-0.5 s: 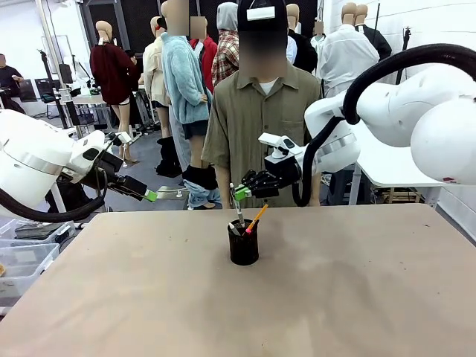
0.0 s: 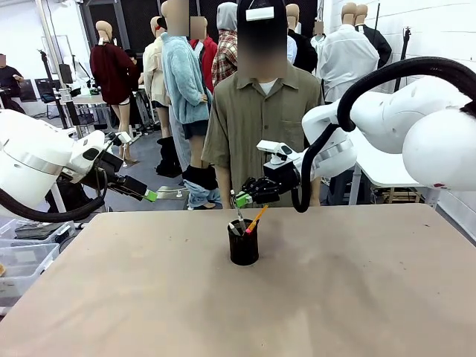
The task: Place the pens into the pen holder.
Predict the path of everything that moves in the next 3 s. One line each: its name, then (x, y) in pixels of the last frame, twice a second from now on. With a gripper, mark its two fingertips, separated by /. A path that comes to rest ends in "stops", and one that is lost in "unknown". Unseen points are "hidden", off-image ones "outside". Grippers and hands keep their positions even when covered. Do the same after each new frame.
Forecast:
white and gray pen: (239, 213) (238, 219) (235, 222) (227, 226) (234, 231) stops
robot's right gripper: (235, 202)/(237, 203) (234, 209)/(236, 210) (235, 210)/(237, 211) (236, 205)/(242, 208) (251, 186)/(257, 190) (293, 185)/(296, 188) (325, 186)/(323, 188)

